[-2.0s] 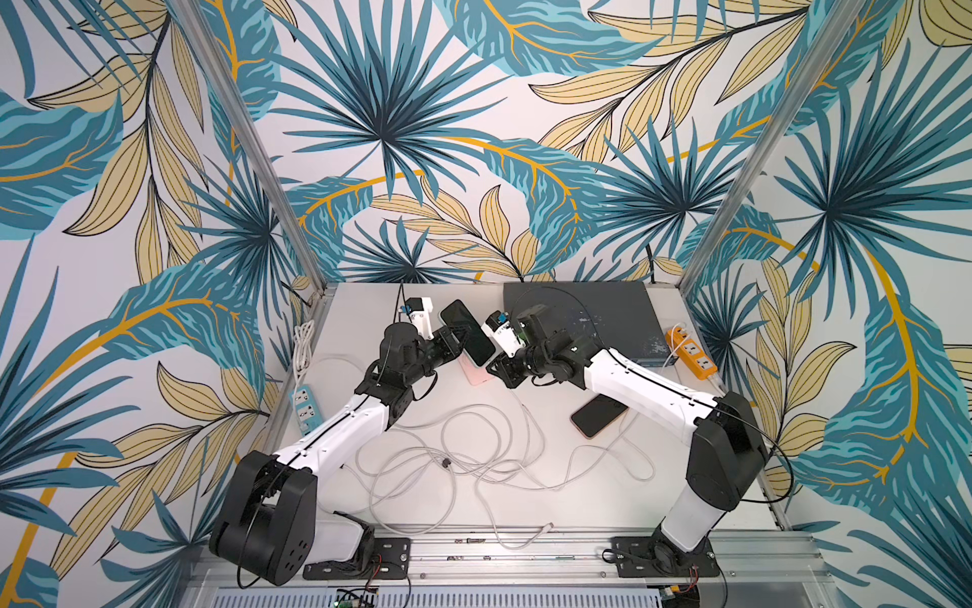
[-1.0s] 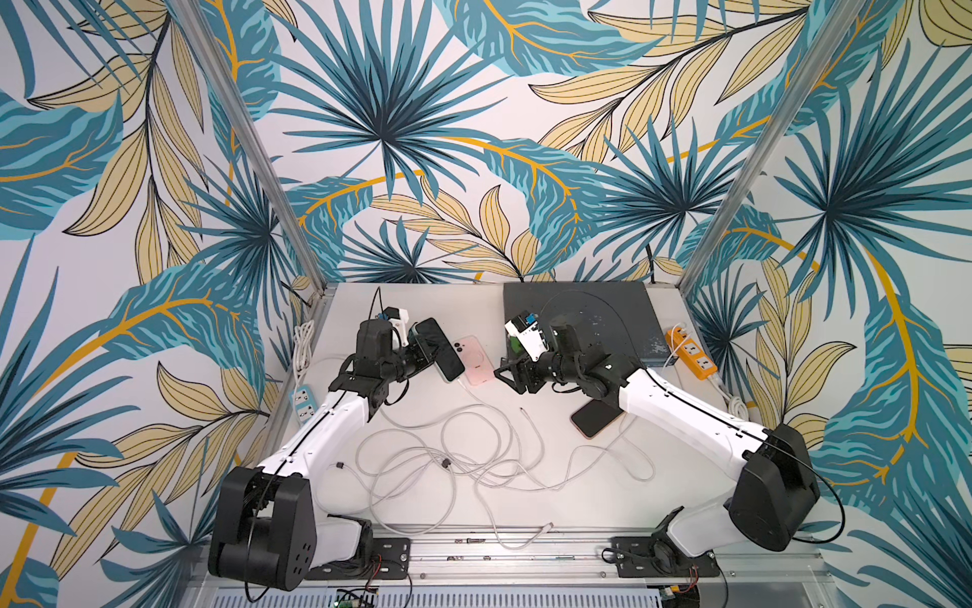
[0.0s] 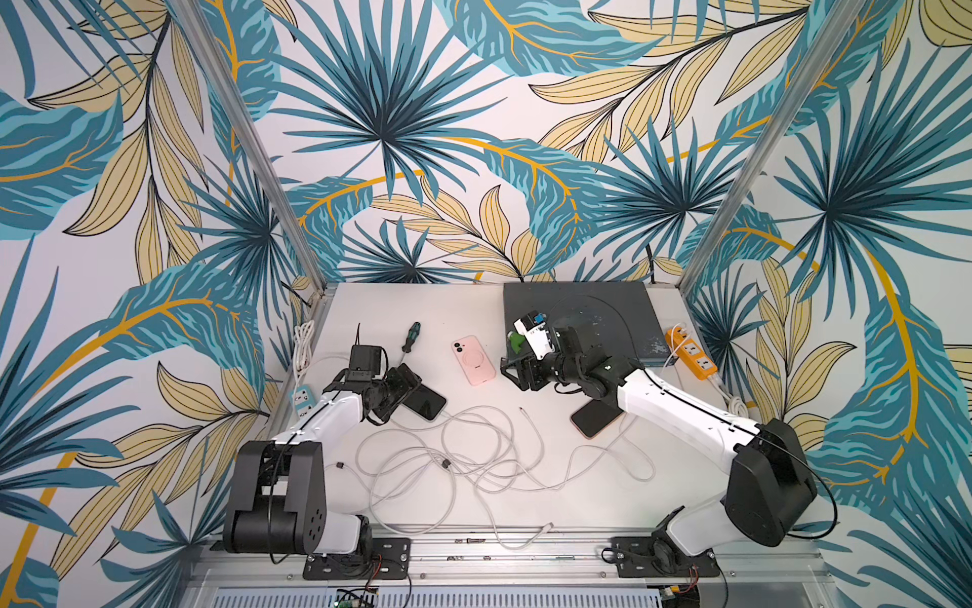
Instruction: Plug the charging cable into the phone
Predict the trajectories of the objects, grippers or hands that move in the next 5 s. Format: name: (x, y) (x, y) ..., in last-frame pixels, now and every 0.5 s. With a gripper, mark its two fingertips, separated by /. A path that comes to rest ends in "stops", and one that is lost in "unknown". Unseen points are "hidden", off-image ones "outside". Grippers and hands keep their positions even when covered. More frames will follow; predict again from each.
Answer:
left gripper: (415, 383)/(404, 400) (438, 365)/(431, 384) (459, 348)/(461, 363) (497, 359)/(447, 372) (499, 358)/(451, 369) (497, 357)/(455, 366) (491, 355)/(465, 364) (483, 352)/(479, 363) (492, 357)/(489, 371) stops
right gripper: (501, 368)/(516, 386) (508, 388)/(522, 399) (514, 410)/(528, 413) (519, 409)/(532, 411) (519, 410)/(533, 412) (519, 408)/(532, 410) (523, 380)/(534, 387) (530, 337)/(538, 349) (507, 315)/(518, 328) (491, 324)/(506, 336) (490, 332)/(506, 337)

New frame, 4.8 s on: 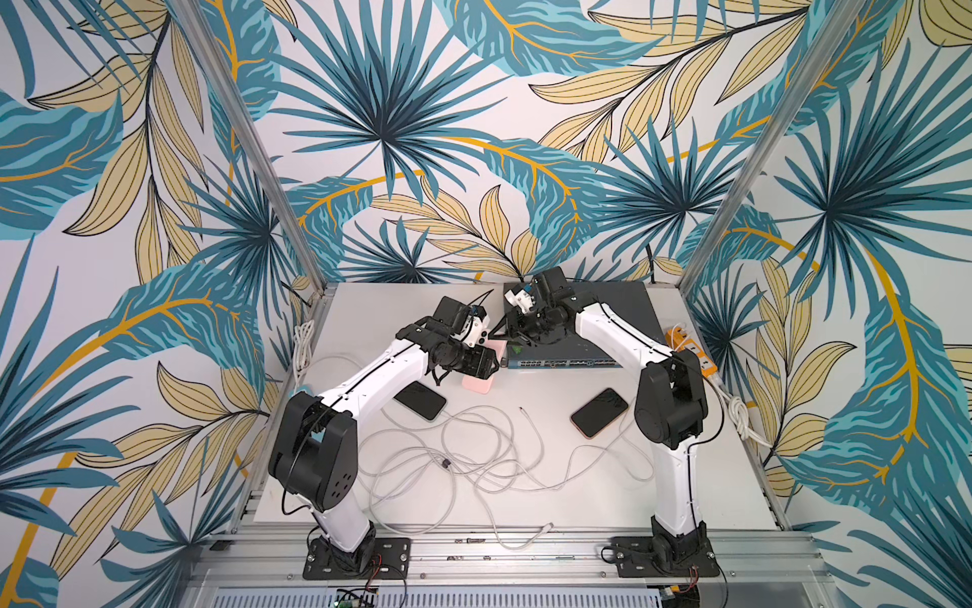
light pink phone: (484, 363) (483, 359) (509, 363) (513, 362) hidden (498, 353) (450, 337) (430, 337) (435, 332) (436, 334) (439, 327)
left gripper: (498, 360)/(494, 374) (497, 351)/(492, 366) (522, 344)/(513, 362) (536, 336)/(530, 356) (539, 337)/(541, 352) (528, 340)/(533, 355) (453, 340)/(461, 348) (420, 344)/(426, 354) (423, 341)/(428, 350) (424, 343)/(428, 352) (427, 336)/(430, 345)
right gripper: (489, 334)/(506, 339) (491, 327)/(506, 334) (500, 327)/(512, 336) (500, 330)/(515, 337) (492, 329)/(510, 337) (499, 315)/(512, 328) (517, 340)/(528, 350) (520, 404)/(533, 405) (519, 415)/(533, 415) (518, 415)/(526, 416) (530, 401)/(535, 404)

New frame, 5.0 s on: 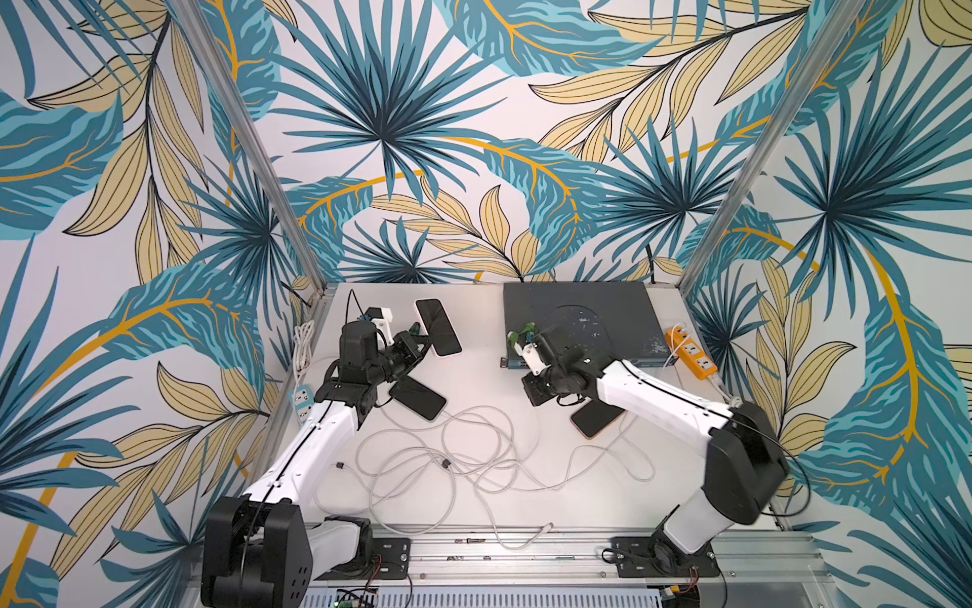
light pink phone: (439, 327) (448, 301) (461, 285) (477, 292) stops
left gripper: (427, 336)/(430, 345) (437, 314)/(437, 323) (449, 300)/(449, 309) (463, 307)/(463, 315) stops
right gripper: (530, 401)/(535, 404) (506, 371)/(508, 376) (487, 353)/(487, 359) (481, 342)/(481, 348) stops

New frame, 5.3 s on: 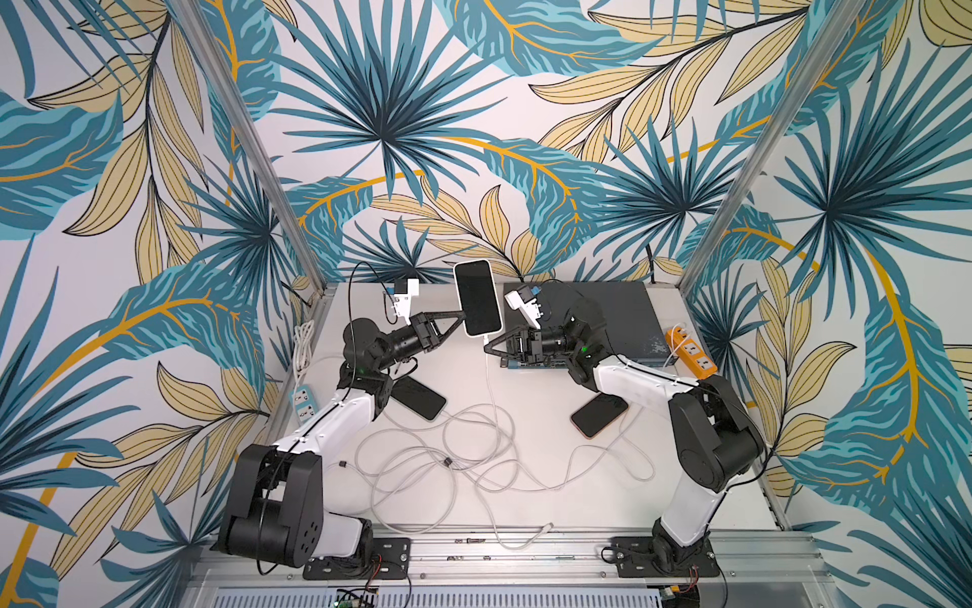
light pink phone: (478, 298) (477, 298) (479, 300) (481, 305) (481, 309) (477, 316) (467, 337) (462, 354) stops
left gripper: (465, 313)/(465, 319) (465, 314)/(465, 320) (466, 316)/(466, 322) (467, 320)/(467, 326) (469, 324)/(469, 330) (464, 329)/(464, 335) (456, 345)/(456, 352) (451, 356)/(450, 367) (439, 339)/(441, 358) (462, 354)/(462, 377) (503, 391)/(496, 417)
right gripper: (484, 345)/(484, 351) (484, 345)/(484, 351) (485, 347)/(485, 353) (488, 351)/(488, 357) (490, 349)/(490, 355) (501, 350)/(502, 357) (514, 357)/(517, 364) (520, 362)/(525, 370) (544, 371)/(556, 380) (578, 385)/(602, 405) (593, 391)/(627, 424)

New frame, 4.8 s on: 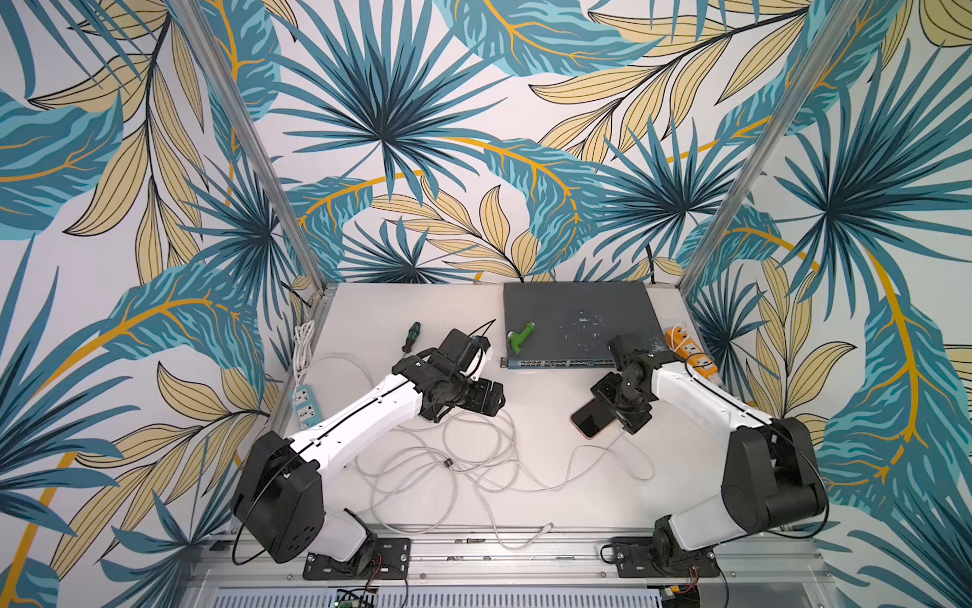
black phone with coral case: (598, 412) (598, 412) (598, 408) (586, 391) (563, 373) (548, 369) (542, 371) (536, 368) (512, 368) (473, 361) (460, 366)
left gripper: (503, 389)/(497, 413) (503, 394)/(496, 421) (508, 395)/(501, 420) (528, 389)/(523, 412) (550, 375)/(545, 397) (551, 371)/(544, 392) (550, 368)/(541, 386) (542, 363)/(535, 382) (515, 365)/(509, 380) (474, 362)/(472, 374) (460, 368)/(459, 380)
right gripper: (595, 395)/(629, 429) (589, 387)/(625, 418) (588, 385)/(622, 414) (576, 371)/(605, 393) (559, 353)/(578, 371) (551, 350)/(565, 366) (547, 350)/(559, 368) (542, 347)/(554, 366) (537, 380)/(550, 397) (522, 447)/(537, 452) (516, 488)/(531, 493)

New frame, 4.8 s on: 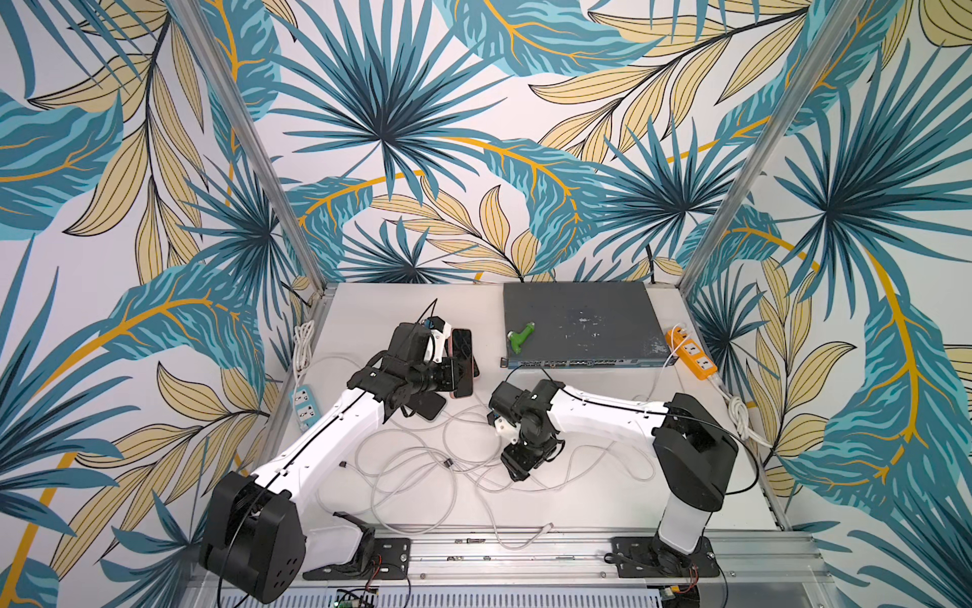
white charging cable: (544, 467) (544, 467) (544, 467) (544, 467) (546, 462) (552, 451) stops
right gripper: (507, 473)/(519, 480) (529, 511)/(547, 512) (542, 531)/(560, 529) (545, 534)/(557, 531) (559, 510)/(567, 509) (579, 451)/(587, 454) (583, 394)/(595, 397) (554, 388)/(574, 390) (532, 406)/(553, 408) (534, 414)/(554, 414) (540, 419)/(553, 419)

